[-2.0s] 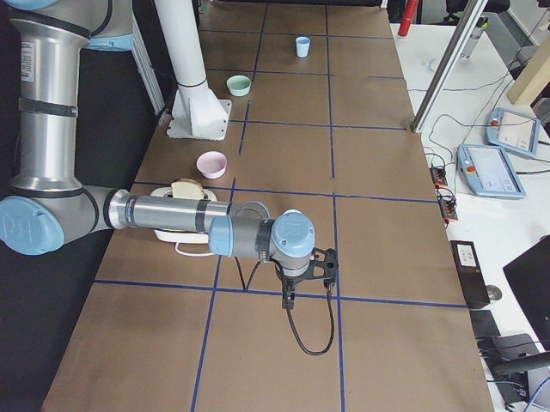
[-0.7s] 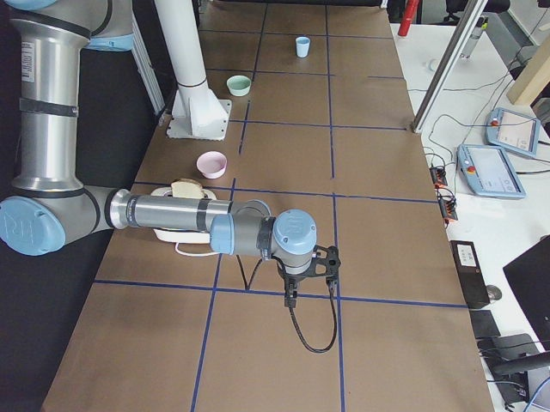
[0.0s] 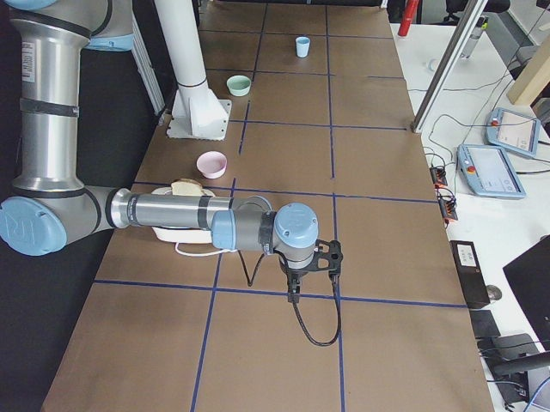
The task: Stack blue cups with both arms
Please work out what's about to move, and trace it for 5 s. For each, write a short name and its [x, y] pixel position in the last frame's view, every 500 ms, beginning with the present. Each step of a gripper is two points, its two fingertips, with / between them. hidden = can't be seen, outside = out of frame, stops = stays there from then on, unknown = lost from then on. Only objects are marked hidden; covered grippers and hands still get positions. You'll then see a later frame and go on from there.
light blue cup: [302, 46] [302, 46] [302, 46] [302, 46] [302, 46] [302, 46] [306, 52] [306, 67] [302, 88] [299, 110] [297, 115]
robot's left gripper: outside/[309, 3] [304, 18]/[304, 24] [302, 31]/[302, 38] [303, 36]/[304, 42] [303, 40]/[303, 46] [303, 43]/[303, 44] [305, 41]/[305, 41] [300, 74]/[300, 74] [299, 102]/[299, 102] [297, 109]/[298, 110] [296, 110]/[296, 111]
robot's right gripper: [296, 263]/[294, 295] [297, 261]/[295, 293] [297, 261]/[295, 293] [297, 261]/[295, 293] [297, 259]/[296, 291] [298, 259]/[296, 290] [298, 257]/[297, 288] [298, 256]/[297, 288] [299, 254]/[298, 286] stops

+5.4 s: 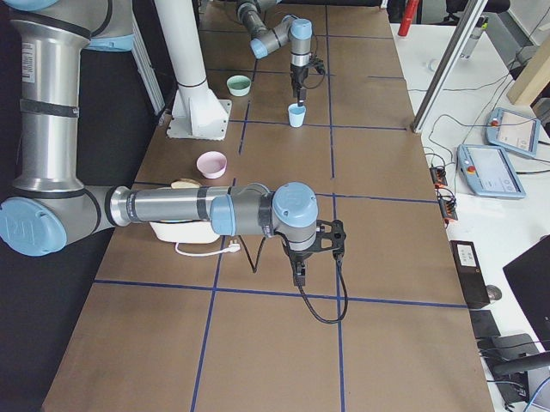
light blue cup: hidden hidden hidden [293, 224] [294, 223] [294, 223] [296, 205] [299, 165] [302, 124] [302, 99] [300, 101]
robot's left gripper: [296, 99]/[300, 107] [295, 72]/[299, 82] [296, 48]/[298, 57] [294, 36]/[296, 45] [294, 35]/[295, 44] [294, 35]/[295, 44] [293, 35]/[295, 44] [294, 33]/[295, 43] [302, 20]/[300, 31] [313, 2]/[310, 13] outside
robot's right gripper: [301, 247]/[301, 278] [308, 231]/[306, 261] [303, 212]/[299, 237] [293, 212]/[288, 235] [290, 221]/[285, 243] [289, 226]/[285, 242] [294, 217]/[293, 218] [311, 165]/[311, 165] [310, 116]/[309, 117] [297, 102]/[297, 103] [295, 101]/[294, 101]

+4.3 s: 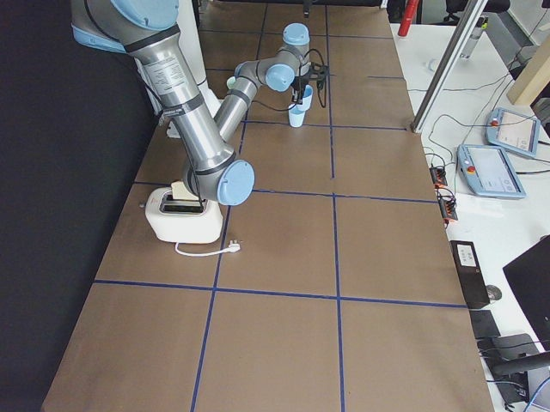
light blue cup: [303, 98] [301, 100] [298, 103] [297, 106] [297, 109] stops
robot's left gripper: [310, 7]/[307, 18] outside/[314, 3] outside outside outside outside outside stops
robot's right gripper: [301, 104]/[301, 105] [295, 101]/[294, 101] [295, 101]/[295, 102] [297, 97]/[295, 105] [303, 91]/[300, 108] [321, 109]/[321, 127] [332, 147]/[336, 167] [326, 200]/[334, 224] [310, 242]/[315, 270] [292, 266]/[292, 297] [287, 273]/[287, 305]

